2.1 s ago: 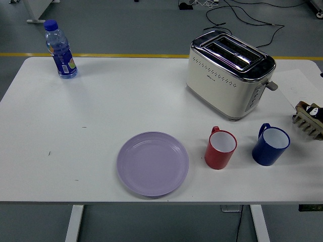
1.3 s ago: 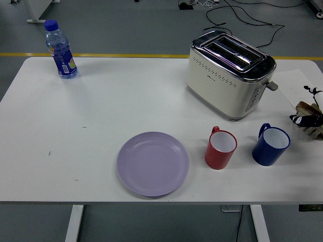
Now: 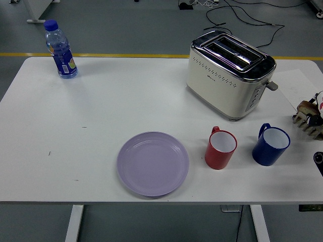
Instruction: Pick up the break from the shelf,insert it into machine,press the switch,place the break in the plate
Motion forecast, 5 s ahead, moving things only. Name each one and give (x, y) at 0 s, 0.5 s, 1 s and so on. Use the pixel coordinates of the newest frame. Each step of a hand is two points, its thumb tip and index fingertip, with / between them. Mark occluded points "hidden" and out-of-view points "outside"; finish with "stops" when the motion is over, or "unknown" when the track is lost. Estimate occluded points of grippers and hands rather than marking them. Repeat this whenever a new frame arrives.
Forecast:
slice of bread: (310, 118) (313, 110) (320, 80) (314, 22) (265, 10) (235, 21) (235, 32) (233, 42) (229, 49) (226, 55) (227, 56)
white and black robot hand: (307, 116)/(309, 102) (314, 104)/(319, 89) outside outside (270, 0)/(275, 0) (234, 5)/(239, 1) (234, 20)/(238, 9) (232, 31)/(234, 19) (225, 43)/(229, 21) (222, 50)/(230, 16) (253, 37)/(260, 9)

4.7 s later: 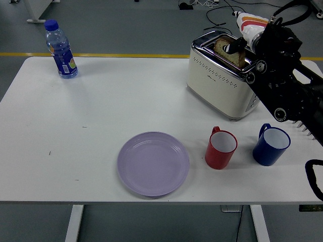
slice of bread: (227, 56) (227, 56) (227, 56) (227, 56) (227, 56) (227, 56) (227, 58) (227, 62) (226, 66) (226, 66) (226, 56)
gray toaster lever: hidden hidden (272, 86) (272, 86) (272, 86) (272, 86) (271, 88) (269, 93) (266, 97) (266, 97) (272, 86)
white and black robot hand: (224, 48)/(233, 14) (272, 31)/(278, 6) (302, 35)/(302, 19) (299, 68)/(294, 58) (292, 87)/(288, 76) (283, 93)/(277, 82) (278, 97)/(272, 86) (275, 104)/(270, 91) (273, 109)/(269, 96) (275, 109)/(271, 96) (290, 103)/(289, 89)

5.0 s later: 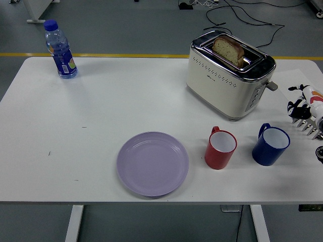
white and black robot hand: (290, 103)/(289, 89) (285, 94)/(299, 75) (280, 74)/(301, 50) (267, 44)/(287, 15) (241, 33)/(255, 2) (216, 39)/(225, 8) (207, 51)/(213, 23) (220, 53)/(225, 31) (228, 53)/(234, 36) (227, 52)/(233, 35) (228, 50)/(230, 36)

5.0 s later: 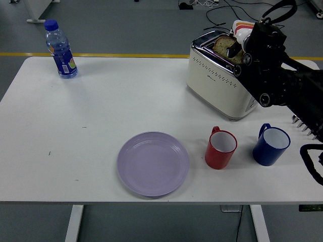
slice of bread: (227, 54) (220, 50) (225, 30) (224, 16) (201, 42) (173, 110) (159, 151) (149, 161) (150, 161) (152, 163) (152, 163)
white and black robot hand: (228, 50)/(230, 36) (216, 40)/(218, 28) (226, 18)/(229, 13) (230, 1)/(234, 0) (208, 19)/(213, 14) (176, 93)/(179, 78) (159, 134)/(162, 120) (150, 143)/(153, 130) (150, 146)/(149, 132) (150, 146)/(146, 124) (149, 110)/(140, 86)

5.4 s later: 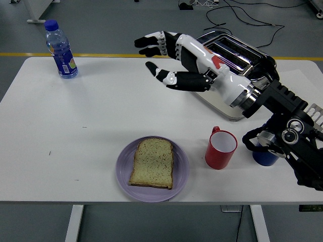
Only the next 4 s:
robot's right hand: (144, 57) outside outside outside outside outside outside stops

